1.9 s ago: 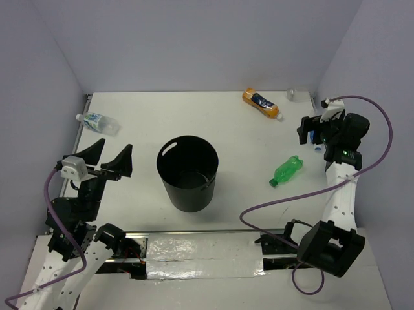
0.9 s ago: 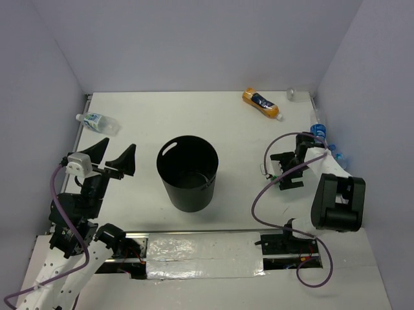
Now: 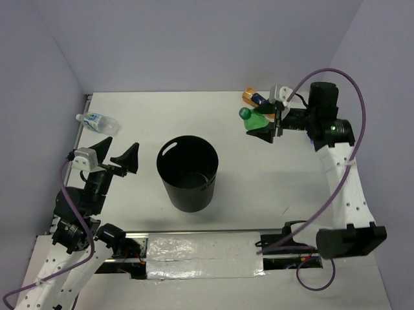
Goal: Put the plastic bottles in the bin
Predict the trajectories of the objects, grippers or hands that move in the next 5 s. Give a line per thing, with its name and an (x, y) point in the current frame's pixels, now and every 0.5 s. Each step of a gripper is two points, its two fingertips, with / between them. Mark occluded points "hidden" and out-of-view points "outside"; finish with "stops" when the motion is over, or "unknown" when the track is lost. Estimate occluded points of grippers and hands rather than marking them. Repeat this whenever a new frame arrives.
green plastic bottle: (257, 121) (201, 139) (181, 164) (195, 180) stops
clear bottle with green-blue label: (99, 123) (99, 123) (99, 123) (99, 123) (99, 123) (99, 120) (120, 87) (175, 115) (182, 139) (193, 169) (194, 173)
robot's left gripper: (112, 137)/(138, 142) (117, 137)/(142, 141) (120, 135)/(143, 132) (101, 132)/(110, 112) (100, 133)/(106, 115) (103, 137)/(109, 123) (124, 93)/(138, 85) (173, 120)/(185, 129) (174, 148)/(188, 159) (169, 148)/(184, 162) (148, 146)/(168, 158)
robot's right gripper: (246, 131)/(250, 112) (193, 146)/(191, 130) (189, 147)/(194, 127) (223, 146)/(231, 121) (230, 146)/(237, 124) (234, 143)/(242, 122) (238, 142)/(246, 121) (244, 137)/(257, 116) (258, 130)/(276, 114) (291, 125)/(314, 123) (308, 117)/(329, 117)

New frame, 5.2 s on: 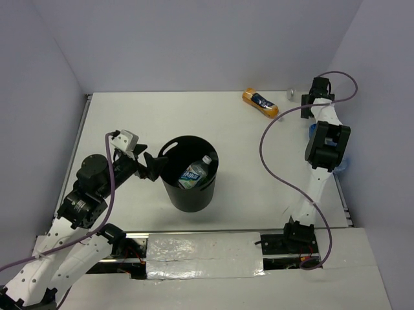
clear bottle with blue label and white cap: (316, 129) (313, 128) (279, 117) (201, 120) (180, 146) (173, 172) stops
orange bottle: (262, 104) (262, 104) (262, 104) (262, 104) (262, 104) (262, 104) (270, 103) (288, 101) hidden (290, 108) (283, 112)
robot's left gripper: (147, 146)/(168, 157) (145, 145)/(166, 156) (142, 144)/(164, 154) (138, 143)/(160, 152) stops
robot's right gripper: (310, 118)/(329, 118) (309, 128)/(322, 128) (277, 102)/(288, 98) (192, 110)/(196, 99) (175, 134)/(179, 128) (196, 131)/(205, 111) (243, 103)/(259, 91) (264, 115)/(277, 102) (271, 115)/(284, 101) (293, 116)/(306, 104) (286, 120)/(292, 113)

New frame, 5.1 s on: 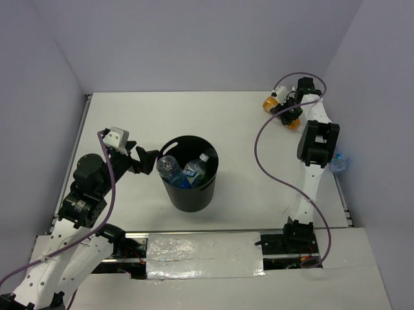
clear bottle with green-blue label: (194, 170) (194, 170) (194, 171) (194, 172) hidden (189, 163) stops
clear bottle with blue label and white cap: (173, 172) (173, 172) (173, 172) (173, 173) (175, 175) (183, 176) stops
orange bottle: (282, 113) (256, 109) (218, 114) (182, 140) (189, 164) (204, 170) stops
clear bottle with blue cap: (337, 160) hidden hidden (337, 160) (337, 160) (337, 160) hidden hidden (317, 152) (229, 130) (189, 143)
robot's right gripper: (283, 124)/(289, 117) (266, 122)/(272, 114) (216, 129)/(218, 115) (184, 151)/(183, 140) (188, 153)/(191, 132) (282, 122)/(307, 113) (313, 159)/(333, 152) (331, 161)/(350, 152) (323, 159)/(334, 155) (231, 136)/(236, 126) (191, 151)/(193, 141)

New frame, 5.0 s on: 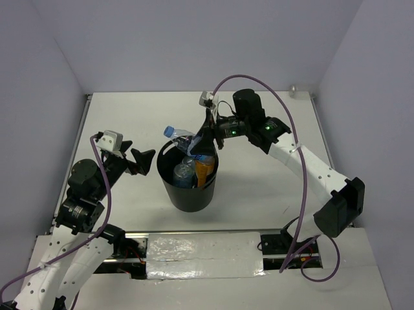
clear bottle with blue cap: (189, 143) (182, 153) (180, 160) stops
clear jar with silver lid: (301, 92) (301, 92) (301, 92) (301, 92) (301, 92) (301, 92) (300, 92) (298, 92) hidden (252, 104) (206, 132)
robot's right gripper: (190, 152)/(193, 140) (186, 156)/(189, 143) (184, 160)/(188, 145) (266, 101)/(285, 89) (293, 108)/(299, 90) (303, 100)/(308, 83) (296, 96)/(301, 81) (294, 100)/(301, 87) (282, 111)/(295, 98) (231, 124)/(238, 105) (199, 141)/(204, 124)

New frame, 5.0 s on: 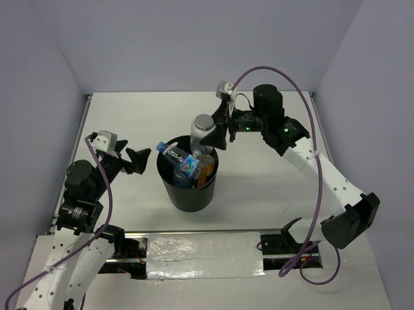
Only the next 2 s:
clear bottle with blue label and white cap: (183, 176) (183, 176) (185, 177) (189, 179) (190, 181)
clear bottle with blue cap: (180, 160) (177, 165) (172, 165) (170, 170) (172, 174)
clear jar with silver lid: (202, 134) (195, 146) (187, 149) (181, 151) (180, 153)
robot's right gripper: (199, 141)/(204, 124) (193, 151)/(197, 135) (195, 157)/(202, 135) (216, 142)/(232, 120) (256, 146)/(279, 137)

